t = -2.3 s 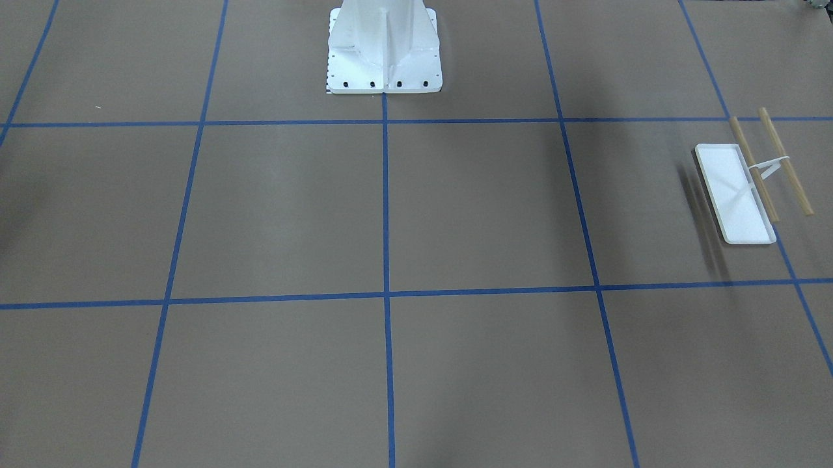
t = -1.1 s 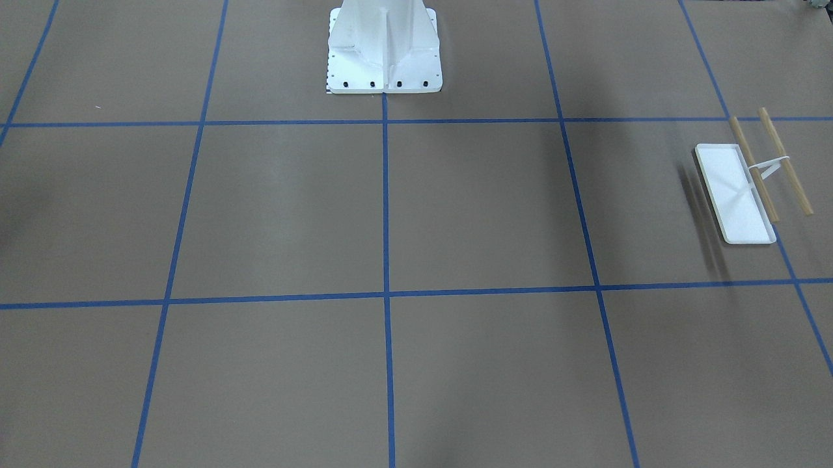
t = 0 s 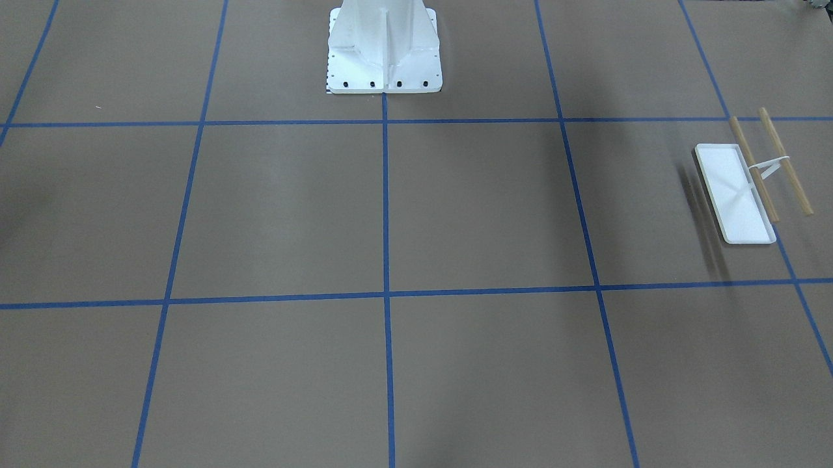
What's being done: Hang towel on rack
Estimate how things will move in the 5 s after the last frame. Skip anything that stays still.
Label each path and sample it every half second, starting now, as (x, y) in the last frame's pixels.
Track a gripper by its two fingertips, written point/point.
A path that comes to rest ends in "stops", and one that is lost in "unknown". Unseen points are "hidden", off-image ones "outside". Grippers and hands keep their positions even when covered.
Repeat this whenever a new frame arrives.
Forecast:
robot's left gripper: outside/(827, 156) outside/(827, 156) outside/(827, 156) outside/(827, 156) outside/(827, 155) outside/(826, 155) outside/(824, 154) outside/(806, 149) (830, 161)/(789, 146) (776, 164)/(748, 150) (684, 165)/(660, 153)

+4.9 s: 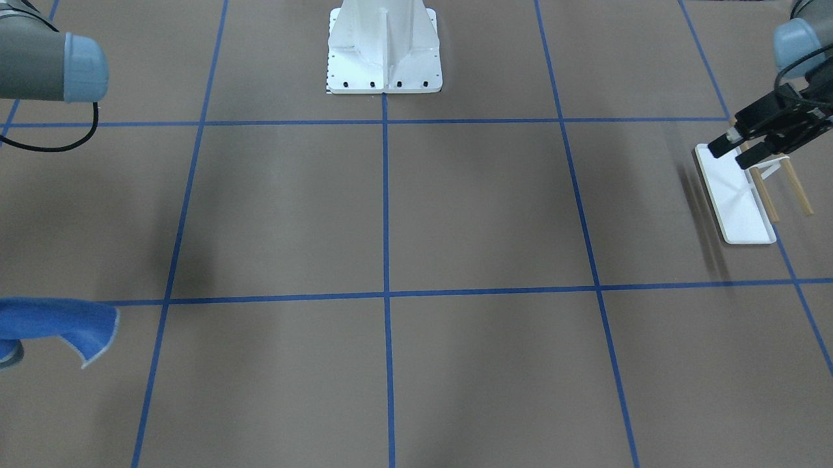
blue towel: (47, 328) (115, 291) (182, 255) (215, 232) (247, 209) (263, 205) (279, 201) (294, 196) (300, 185) (307, 174) (316, 174)
robot's left gripper: (708, 165)/(684, 153) (652, 173)/(626, 158) (589, 180)/(562, 163) (500, 168)/(481, 162) (436, 159)/(432, 171) (396, 145)/(394, 161) (367, 131)/(366, 150) (353, 134)/(355, 151) (353, 138)/(357, 155) (350, 140)/(354, 156) (346, 146)/(349, 161)
robot's right gripper: outside (52, 300)/(50, 299) (149, 243)/(148, 242) (195, 204)/(193, 202) (221, 193)/(219, 192) (245, 187)/(243, 186) (259, 182)/(257, 181) (273, 176)/(271, 175) (273, 160)/(271, 159) (284, 152)/(282, 151) (287, 150)/(285, 149)

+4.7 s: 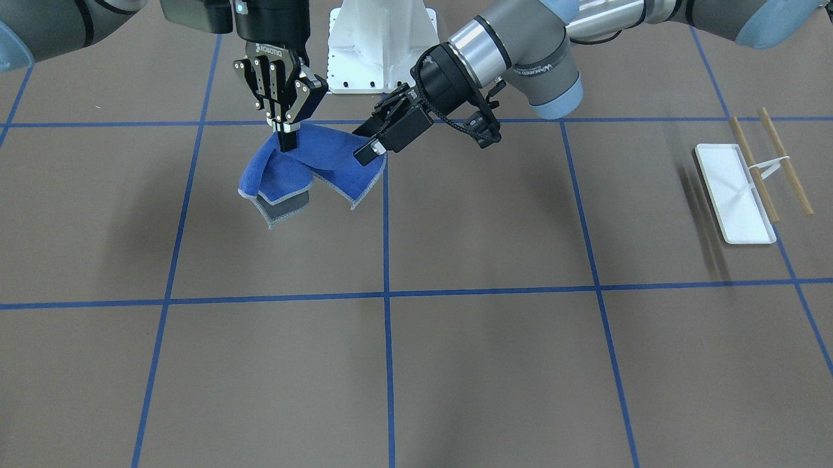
blue towel: (310, 169) (321, 177) (332, 185) (352, 199) (432, 244) (550, 242) (667, 239) (769, 233) (776, 206) (783, 179) (784, 164)
robot's left gripper: (348, 142)/(352, 158) (344, 149)/(346, 162) (341, 157)/(341, 158) (358, 171)/(358, 170) (445, 208)/(445, 208) (632, 278)/(630, 278) (745, 265)/(744, 265) (772, 212)/(771, 212) (783, 198)/(782, 198) (791, 160)/(790, 160) (805, 135)/(805, 134)
robot's right gripper: (286, 151)/(284, 150) (288, 150)/(286, 149) (288, 149)/(286, 148) (288, 148)/(260, 138) (250, 138)/(199, 119) (231, 144)/(176, 125) (195, 155)/(136, 134) (145, 161)/(79, 144) (95, 167)/(23, 158) (67, 168)/outside (57, 168)/outside

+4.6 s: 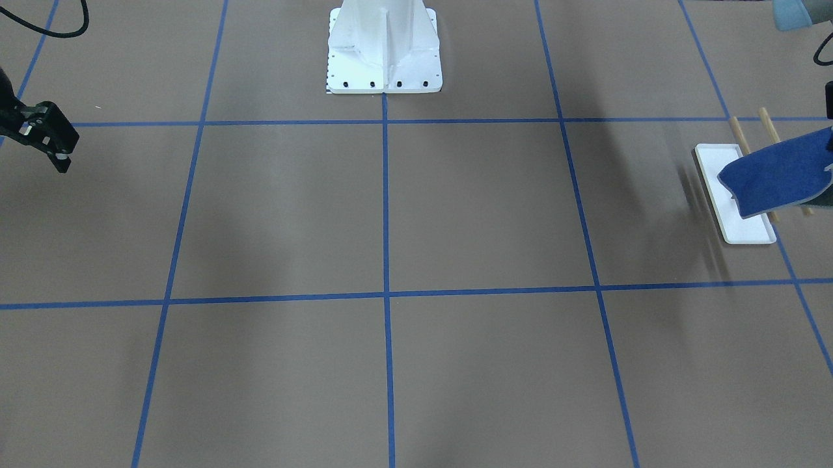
blue towel: (784, 175) (784, 163) (782, 154) (773, 157) (763, 160) stops
robot's left gripper: (794, 156)/(793, 156) (806, 133)/(805, 132) (803, 130)/(803, 130) (803, 136)/(803, 136) (804, 139)/(796, 139) (814, 140)/(791, 139) outside/(824, 158) outside outside outside outside
robot's right gripper: (63, 168)/outside (57, 168)/outside (56, 170)/outside (57, 170)/outside (55, 170)/outside (47, 170)/outside (20, 171)/outside outside outside outside outside

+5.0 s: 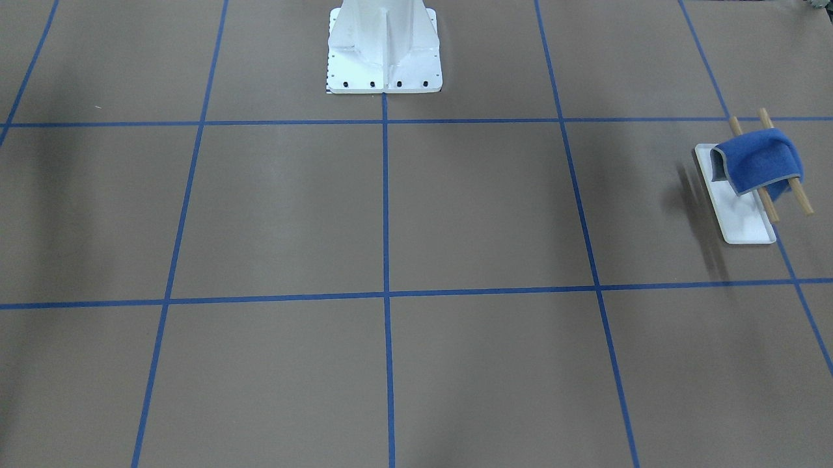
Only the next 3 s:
robot's left gripper: outside outside/(831, 185) outside/(830, 184) outside/(825, 183) stops

